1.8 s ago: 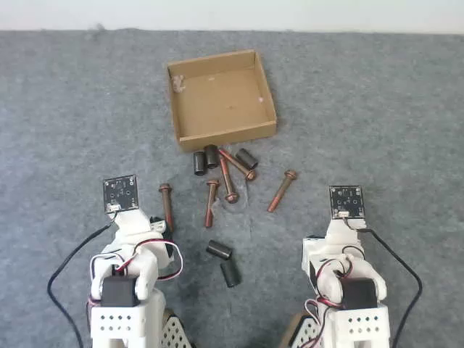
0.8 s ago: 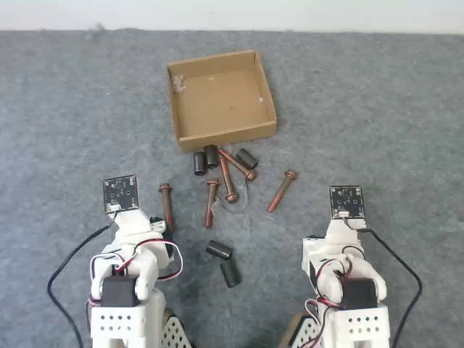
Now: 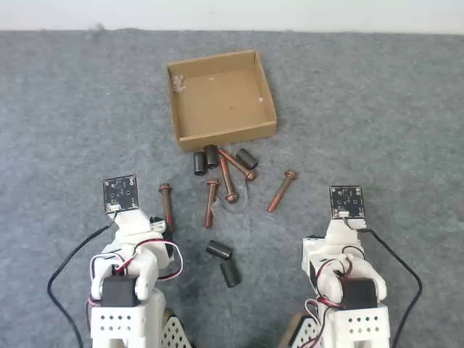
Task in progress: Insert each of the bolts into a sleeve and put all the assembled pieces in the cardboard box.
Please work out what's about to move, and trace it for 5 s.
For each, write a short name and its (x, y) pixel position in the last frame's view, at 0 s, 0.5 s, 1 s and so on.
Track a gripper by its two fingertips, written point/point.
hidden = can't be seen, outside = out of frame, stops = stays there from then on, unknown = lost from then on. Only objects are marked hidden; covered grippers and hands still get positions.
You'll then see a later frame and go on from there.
left gripper: (151, 221)/(157, 220) (145, 188)/(151, 188) (113, 187)/(119, 186) (110, 188)/(116, 186) (107, 188)/(113, 185) (104, 188)/(110, 185) (104, 188)/(110, 185) (104, 188)/(110, 185) (104, 188)/(110, 185) (110, 186)/(118, 182) (132, 186)/(145, 183)
right gripper: (310, 239)/(317, 238) (317, 237)/(323, 237) (325, 219)/(332, 219) (298, 218)/(305, 215) (254, 232)/(263, 224) (226, 246)/(238, 234) (217, 255)/(229, 239) (215, 257)/(225, 242) (215, 256)/(223, 244) (240, 222)/(250, 214) (262, 198)/(275, 192)

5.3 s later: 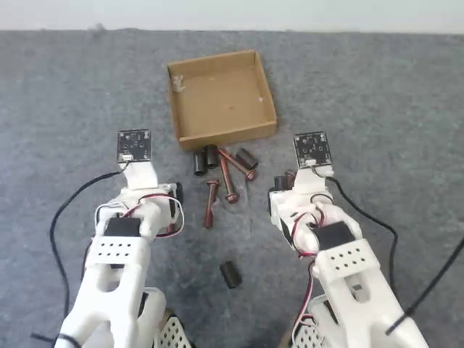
black sleeve: (281, 186) (281, 183) (281, 183) (281, 183) (280, 183) (273, 186) (244, 187) (225, 175) (219, 168) (227, 188) (224, 189)
copper bolt: (167, 207) (167, 207) (167, 207) (167, 207) (167, 202) (162, 180) (157, 167) (157, 165) (157, 165) (157, 163) (176, 158)
left gripper: (157, 190)/(178, 188) (154, 193)/(176, 190) (157, 194)/(175, 192) (159, 195)/(173, 194) (160, 192)/(171, 191) (156, 169)/(167, 168) (152, 156)/(163, 154) (152, 156)/(163, 154) (151, 155)/(163, 153) (150, 154)/(162, 152) (169, 147)/(181, 146)
right gripper: (273, 191)/(288, 187) (273, 189)/(289, 186) (273, 189)/(288, 186) (273, 189)/(288, 186) (273, 189)/(288, 186) (266, 191)/(281, 187) (238, 192)/(251, 186) (219, 181)/(233, 175) (212, 175)/(226, 168) (220, 194)/(235, 188) (217, 195)/(231, 189)

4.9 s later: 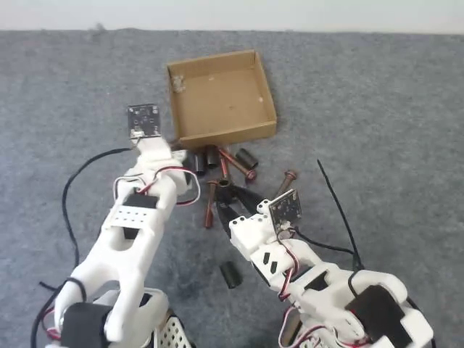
copper bolt: (174, 161) (182, 146) (207, 147) (214, 155) (220, 161) (219, 161) (220, 163) (220, 164) (223, 180) (224, 183) hidden
left gripper: (167, 150)/(179, 149) (175, 133)/(187, 133) (201, 138)/(213, 139) (208, 145)/(220, 147) (214, 151)/(226, 153) (213, 151)/(226, 153) (214, 153)/(226, 155) (215, 155)/(227, 156) (218, 170)/(230, 171) (218, 174)/(231, 175) (216, 168)/(240, 170)

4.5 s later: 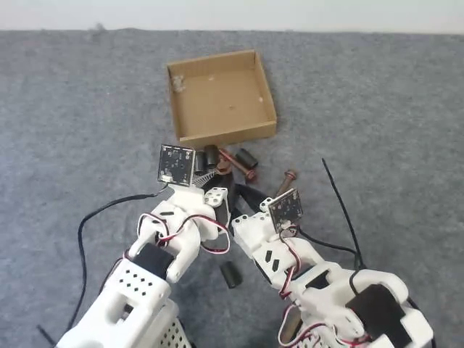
black sleeve: hidden hidden hidden (232, 193) (237, 191) (254, 183) (260, 189) (249, 150) (238, 112) hidden hidden
copper bolt: (224, 183) hidden hidden hidden (237, 190) (254, 184) (261, 190) (250, 153) (239, 116) hidden hidden
left gripper: (218, 174)/(231, 175) (216, 168)/(240, 170) (213, 163)/(249, 166) (187, 160)/(222, 157) (152, 174)/(175, 164) (146, 183)/(156, 182) (149, 190)/(157, 188) stops
right gripper: (221, 193)/(236, 186) (223, 194)/(238, 187) (225, 195)/(240, 188) (225, 195)/(240, 188) (229, 193)/(244, 187) (246, 186)/(261, 181) (252, 193)/(268, 188) (242, 155)/(257, 150) (231, 117)/(246, 112) stops

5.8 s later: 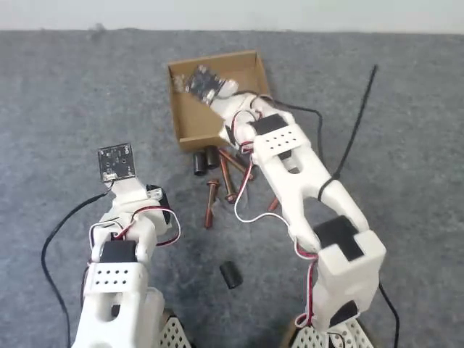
cardboard box: (221, 100) (222, 100) (225, 102) (239, 115) (249, 129) (250, 127) (250, 127) (248, 127) (244, 128) (244, 128) (237, 125)
black sleeve: hidden hidden hidden hidden hidden hidden hidden (275, 158) (274, 154) (274, 154) (269, 150)
copper bolt: hidden hidden (239, 118) hidden hidden hidden hidden (274, 159) (273, 155) (273, 155) (268, 152)
black sleeve: (199, 163) (199, 163) (199, 163) (198, 167) (196, 173) stops
black sleeve: (212, 156) (212, 157) (212, 158) (210, 167) (208, 177) stops
black sleeve: (246, 159) hidden hidden hidden hidden (245, 189) stops
copper bolt: (211, 203) (211, 203) (211, 203) (210, 207) (209, 213) stops
copper bolt: (228, 181) (228, 181) (228, 181) (227, 190) (226, 201) stops
copper bolt: (238, 165) (238, 165) (238, 165) (235, 176) (231, 192) stops
right gripper: (233, 127)/(247, 119) (232, 126)/(247, 120) (232, 127)/(248, 121) (237, 143)/(257, 133) (244, 160)/(264, 147) (249, 151)/(271, 142) (276, 147)/(296, 143) (295, 142)/(311, 142) (299, 134)/(311, 135) (297, 130)/(307, 132) (287, 131)/(296, 131)

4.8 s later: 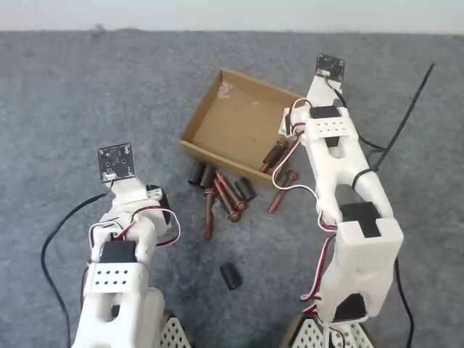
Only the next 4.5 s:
cardboard box: (244, 128) (227, 120) stops
black sleeve: (274, 154) (261, 144) (260, 145) (260, 146) hidden (260, 146) stops
copper bolt: (273, 155) (260, 147) (259, 147) (259, 148) hidden (259, 148) stops
right gripper: (294, 132)/(303, 133) (277, 129)/(286, 128) (272, 137)/(280, 135) (266, 145)/(275, 142) (253, 199)/(262, 194) (230, 265)/(242, 254) (223, 279)/(239, 266) (223, 281)/(240, 268) (224, 278)/(240, 267) (226, 276)/(240, 266)

